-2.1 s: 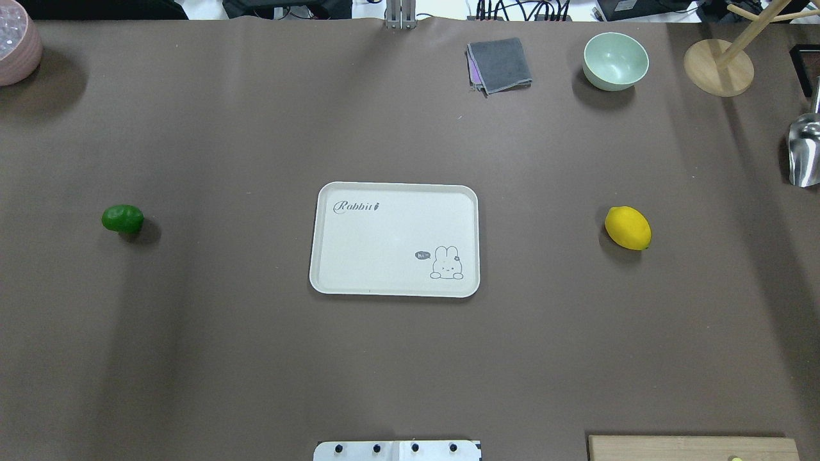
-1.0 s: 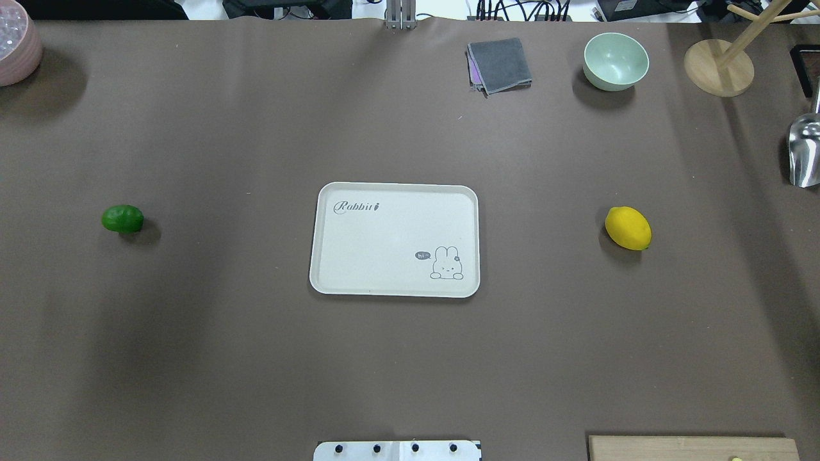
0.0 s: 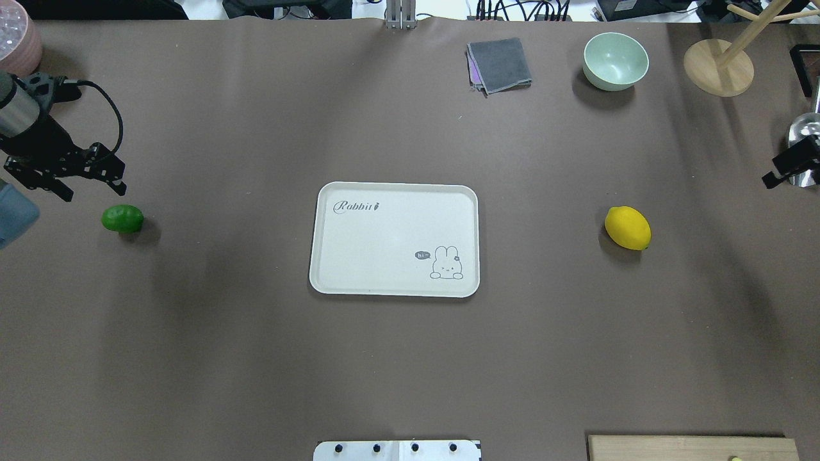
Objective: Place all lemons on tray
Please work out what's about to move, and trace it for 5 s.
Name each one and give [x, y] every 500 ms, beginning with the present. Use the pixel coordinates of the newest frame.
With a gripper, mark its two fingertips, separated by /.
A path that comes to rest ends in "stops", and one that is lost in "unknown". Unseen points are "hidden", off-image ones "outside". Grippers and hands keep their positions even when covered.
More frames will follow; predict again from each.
green lime: [123, 219] [123, 219] [123, 219] [123, 219] [131, 209] [129, 204] [129, 207] stops
yellow lemon: [628, 228] [628, 228] [628, 228] [628, 228] [628, 228] [628, 228] [628, 228] [628, 227] [585, 191] [541, 190] [483, 207]
robot's left gripper: [75, 197]/[124, 193] [81, 202]/[127, 198] [92, 216]/[137, 208] [108, 235]/[148, 227] [129, 234]/[137, 233] [122, 222]/[123, 222] [83, 215]/[121, 204] [48, 185]/[94, 171] [4, 168]/[62, 161] [38, 173]/[93, 170] [80, 182]/[130, 176]
robot's right gripper: [753, 188]/[797, 182] [670, 203]/[708, 192] [629, 213]/[663, 199] [618, 220]/[651, 203] [605, 228]/[637, 210] [604, 234]/[634, 216] [609, 233]/[631, 220] [601, 222]/[623, 209] [554, 187]/[576, 173] [491, 181]/[519, 174] [454, 209]/[486, 207]

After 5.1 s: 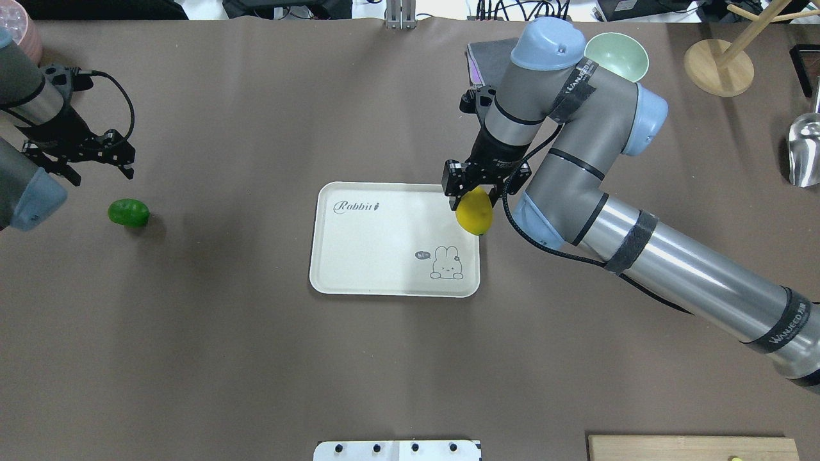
green lime: [128, 213] [128, 213] [128, 213] [128, 213] [129, 208] [133, 198] [143, 176] [229, 170] [313, 194] [347, 212] [367, 228]
yellow lemon: [474, 210] [459, 225] [454, 226] [451, 219] stops
robot's left gripper: [84, 186]/[133, 179] [92, 198]/[140, 191] [100, 214]/[146, 204] [111, 215]/[145, 207] [117, 213]/[151, 205] [109, 201]/[146, 192] [134, 174]/[173, 165] [207, 170]/[247, 163] [295, 195]/[332, 185] [353, 224]/[387, 213] [370, 239]/[402, 227]
robot's right gripper: [453, 212]/[485, 211] [439, 223]/[471, 220] [437, 226]/[468, 223] [432, 215]/[475, 212] [448, 185]/[492, 184] [518, 175]/[558, 167] [585, 186]/[624, 177] [660, 170]/[702, 164] [737, 163]/[783, 160] [800, 157]/outside outside

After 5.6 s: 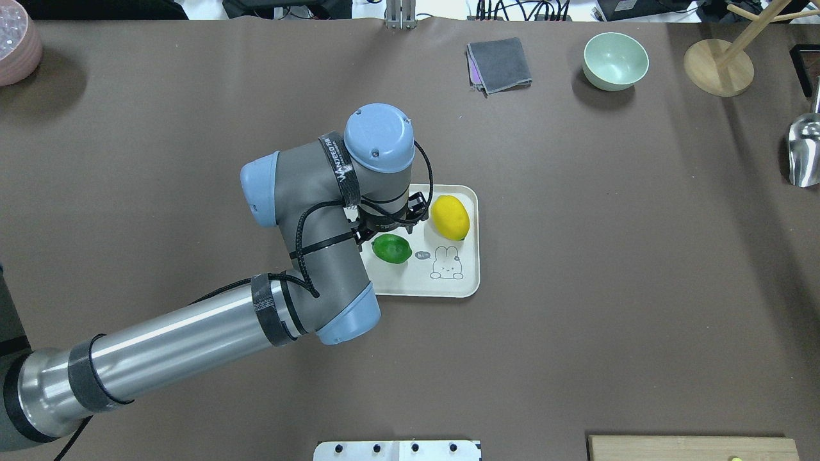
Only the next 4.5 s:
robot's left gripper: [360, 245]/[405, 229] [276, 223]/[326, 211] [124, 174]/[180, 171] [16, 183]/[74, 183] outside outside outside outside outside outside

